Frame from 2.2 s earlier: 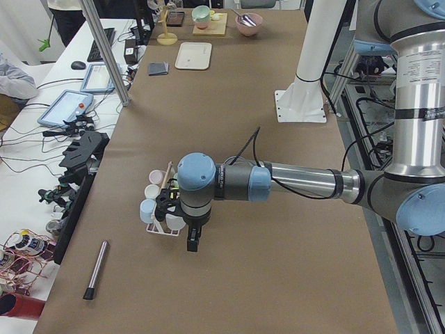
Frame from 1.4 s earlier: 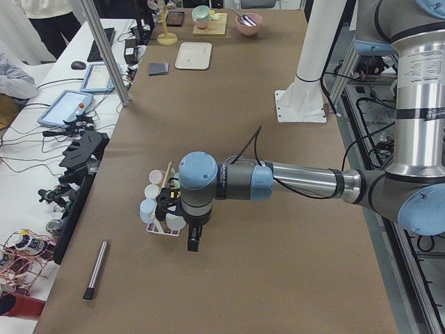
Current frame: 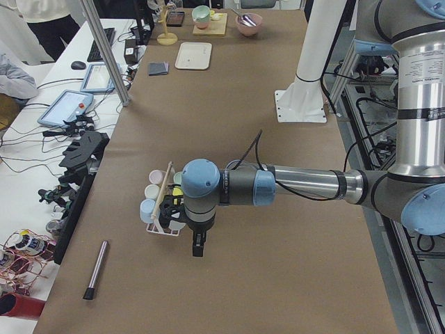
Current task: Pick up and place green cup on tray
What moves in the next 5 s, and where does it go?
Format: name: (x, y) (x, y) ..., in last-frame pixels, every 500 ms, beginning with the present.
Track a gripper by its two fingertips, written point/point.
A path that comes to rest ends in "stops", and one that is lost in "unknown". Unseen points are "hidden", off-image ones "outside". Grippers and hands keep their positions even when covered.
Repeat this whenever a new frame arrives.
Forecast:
robot's left gripper: (199, 251)/(203, 224) (199, 251)/(203, 224) (201, 253)/(204, 226) (201, 251)/(204, 224) (199, 248)/(203, 222) (193, 237)/(200, 211) (176, 219)/(195, 200) (154, 192)/(181, 191) (152, 166)/(175, 179) (163, 143)/(180, 161) (172, 137)/(184, 156)
robot's right gripper: (221, 11)/(223, 5) (220, 11)/(223, 5) (220, 11)/(222, 5) (217, 13)/(219, 8) (210, 23)/(211, 18) (205, 33)/(207, 28) (204, 39)/(204, 34) (203, 43)/(203, 37) (203, 45)/(204, 40) stops

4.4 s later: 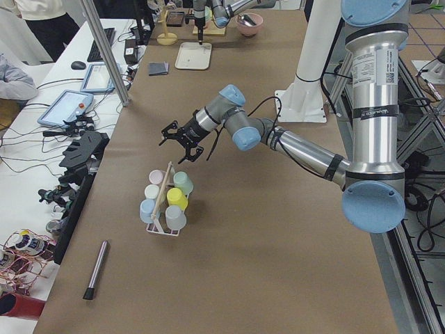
cream rectangular tray: (193, 56) (193, 56) (193, 56) (193, 56) (193, 53) (191, 48) (191, 49) (192, 77) (193, 94) (195, 100) (197, 103)
robot's left gripper: (162, 145)/(179, 162) (171, 138)/(184, 156) (179, 145)/(189, 163) (185, 149)/(193, 166) (192, 160)/(198, 176) (193, 166)/(198, 182) (192, 169)/(197, 185) (191, 171)/(195, 187) (190, 173)/(194, 189) (188, 170)/(192, 185) (188, 169)/(191, 185)
robot's right gripper: (203, 46)/(203, 42) (203, 46)/(203, 43) (203, 46)/(203, 44) (202, 45)/(202, 45) (200, 39)/(200, 39) (200, 32)/(200, 32) (195, 43)/(195, 43) (201, 68)/(202, 68) (204, 80)/(204, 80) (205, 83)/(206, 83) (207, 85)/(207, 85)

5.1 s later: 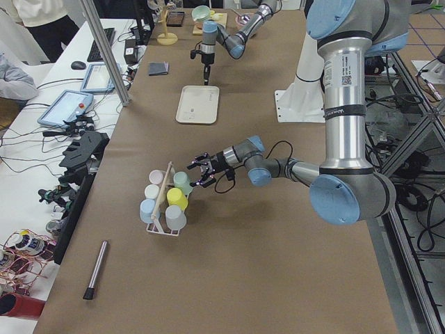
robot's left gripper: (188, 169)/(191, 185) (188, 175)/(191, 192) (188, 175)/(190, 191) (187, 172)/(189, 188) (187, 175)/(188, 192) (186, 177)/(188, 194) (185, 177)/(186, 193) stops
robot's right gripper: (207, 86)/(207, 85) (202, 80)/(203, 77) (196, 58)/(199, 53) (208, 40)/(206, 32) (213, 19)/(209, 10) (217, 11)/(216, 5) (217, 14)/(216, 9) (216, 11)/(217, 5) (219, 9)/(221, 3) stops

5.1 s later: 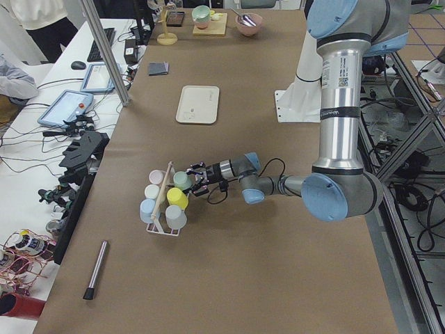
pale green cup: (183, 182) (183, 182) (183, 182) (183, 182) (183, 182) (182, 181) (182, 180) (181, 177) (181, 171) (181, 165) (182, 159)
robot's left gripper: (182, 176)/(183, 192) (182, 173)/(183, 191) (181, 174)/(182, 191) (182, 175)/(183, 192) (181, 176)/(183, 193) (181, 177)/(182, 192) (180, 176)/(181, 190) (180, 173)/(180, 187) (180, 168)/(180, 182) (181, 161)/(180, 176) (181, 154)/(180, 169)

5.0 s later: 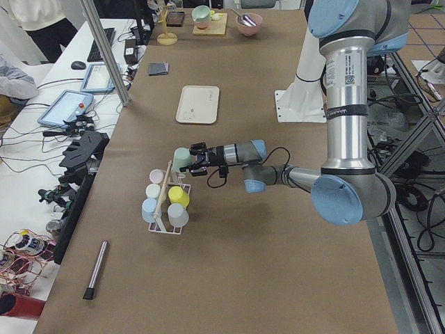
pale green cup: (182, 159) (181, 147) (181, 134) (181, 121) (187, 110) (197, 101) (203, 92) (200, 92) (198, 93) (197, 95) (196, 98)
robot's left gripper: (181, 154)/(180, 169) (177, 138)/(176, 151) (174, 123)/(174, 138) (176, 113)/(179, 127) (184, 93)/(191, 100) (192, 97)/(200, 97) (197, 91)/(204, 87) (195, 90)/(201, 86) (192, 96)/(197, 92) (191, 100)/(196, 96) (191, 102)/(196, 97)

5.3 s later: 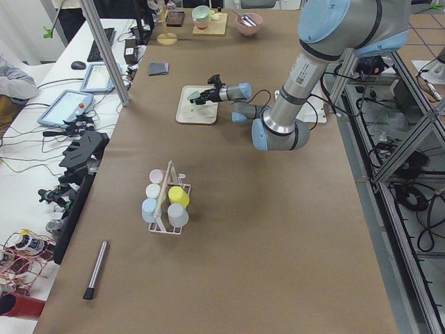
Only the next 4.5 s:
robot's left gripper: (191, 102)/(197, 97) (191, 101)/(197, 96) (191, 102)/(197, 96) (192, 102)/(197, 97) (192, 102)/(197, 96) (192, 102)/(198, 96) (192, 90)/(199, 83) (180, 83)/(188, 76) (154, 93)/(163, 84) (141, 122)/(149, 106)

